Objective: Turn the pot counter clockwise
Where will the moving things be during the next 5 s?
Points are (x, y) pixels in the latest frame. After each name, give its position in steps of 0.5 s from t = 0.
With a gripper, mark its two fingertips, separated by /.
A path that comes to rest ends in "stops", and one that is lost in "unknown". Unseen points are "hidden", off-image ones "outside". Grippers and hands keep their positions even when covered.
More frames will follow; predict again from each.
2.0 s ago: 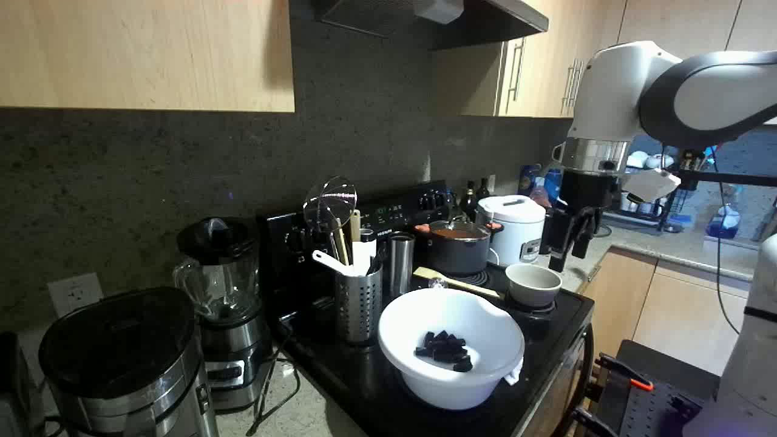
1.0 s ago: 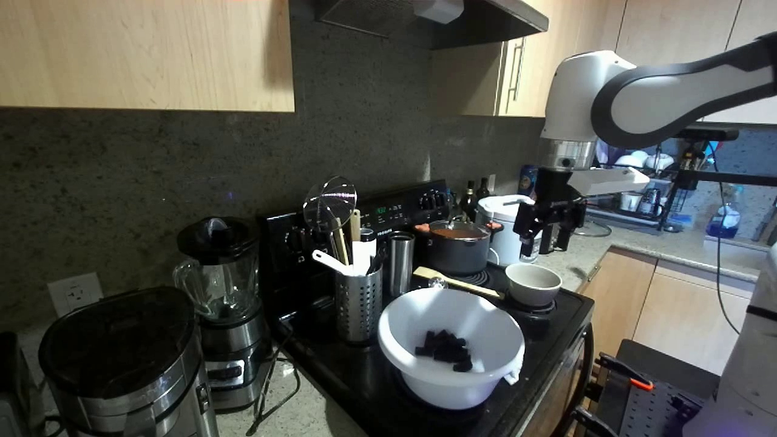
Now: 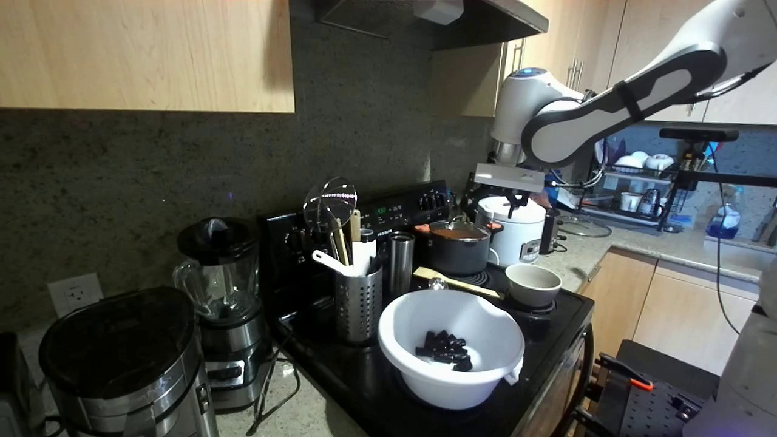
gripper: (507, 215)/(473, 209) (481, 211)/(452, 204) (465, 218)/(439, 210) (453, 220)/(429, 212) (451, 219)/(427, 212) (452, 223)/(428, 216) (450, 228)/(427, 221) (444, 226)/(421, 218) (443, 228)/(420, 220) (438, 228)/(422, 222) (433, 228)/(427, 226)

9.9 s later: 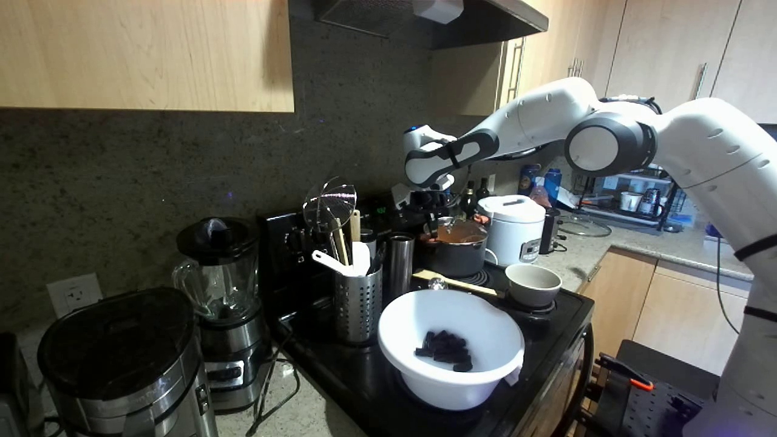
gripper: (435, 237)/(434, 235) (434, 239)/(434, 237) (435, 241)/(434, 236) (438, 247)/(435, 235) (437, 245)/(433, 233) (437, 233)/(433, 221) (448, 220)/(436, 210) (474, 216)/(457, 209) (494, 212)/(472, 209) (502, 212)/(477, 212) (500, 216)/(476, 218)

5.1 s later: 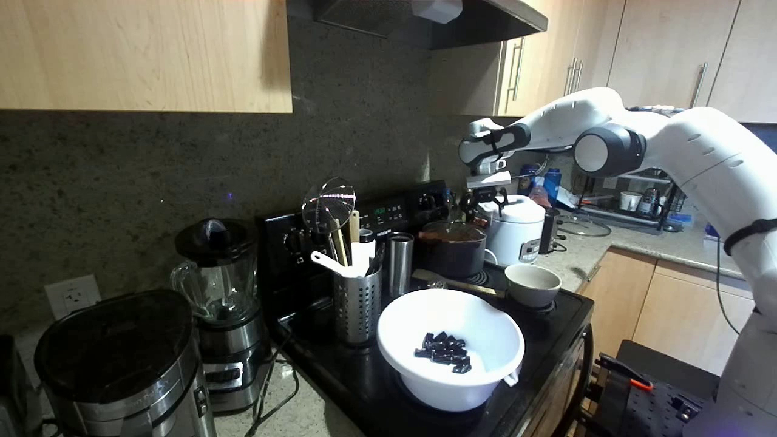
gripper: (500, 216)/(476, 218) (499, 217)/(475, 220) (493, 219)/(471, 221) (491, 218)/(468, 220) (485, 220)/(474, 221) (482, 219)/(478, 220) (483, 219)/(478, 220) (482, 219)/(478, 219) (481, 219)/(477, 218) stops

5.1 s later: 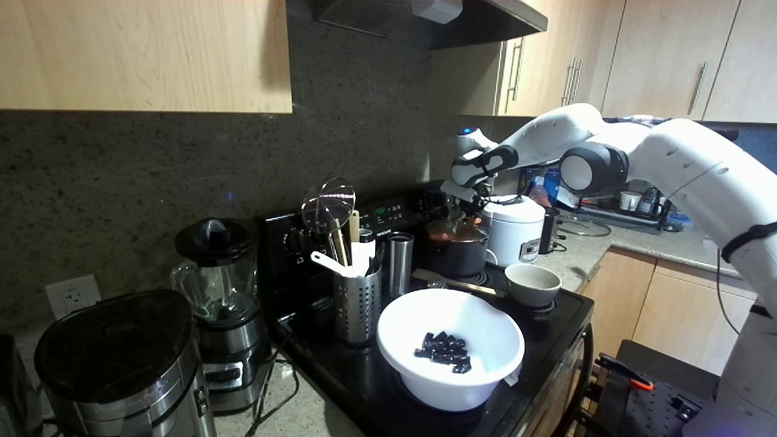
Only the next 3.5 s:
gripper: (477, 217)/(473, 215) (486, 221)/(480, 219) (492, 218)/(476, 212) (492, 209)/(470, 205) (487, 208)/(463, 207) (494, 201)/(468, 202) stops

